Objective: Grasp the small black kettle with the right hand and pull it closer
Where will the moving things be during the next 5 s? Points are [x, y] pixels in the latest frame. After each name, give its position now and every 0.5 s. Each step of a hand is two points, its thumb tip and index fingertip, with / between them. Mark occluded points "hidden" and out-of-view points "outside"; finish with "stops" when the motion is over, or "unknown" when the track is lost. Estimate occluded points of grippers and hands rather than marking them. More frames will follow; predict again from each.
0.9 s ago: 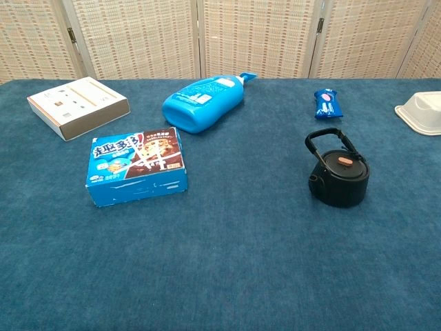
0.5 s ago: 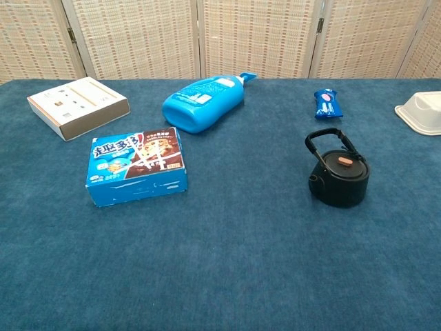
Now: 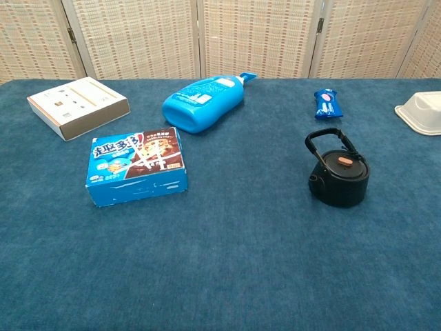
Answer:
small black kettle: [338, 174] [338, 174] [338, 174] [338, 174] [343, 176] [347, 178] [349, 181] stops
right robot hand: outside [400, 139]/[353, 90] [360, 137]/[326, 103] [323, 150]/[303, 132] [328, 156]/[316, 149] [360, 160]/[340, 148] [387, 182]/[353, 149] [391, 196]/[367, 169] [390, 205]/[371, 185] [392, 214]/[373, 193] [396, 226]/[376, 202]

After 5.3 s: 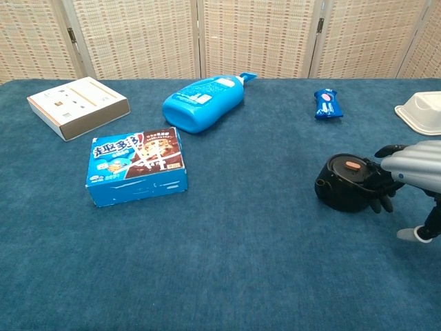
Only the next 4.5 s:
small black kettle: [350, 182] [351, 185] [353, 188] [368, 194] [396, 190] [410, 198] [418, 202] [421, 199] [413, 185] [396, 163]
right robot hand: [398, 234]/[378, 212] [383, 228]/[395, 211] [377, 216]/[399, 185] [382, 200]/[412, 166] [409, 192]/[436, 155] [420, 199]/[440, 161] [422, 205]/[440, 166] [415, 186]/[440, 163] [409, 165]/[440, 153] [385, 146]/[419, 136]

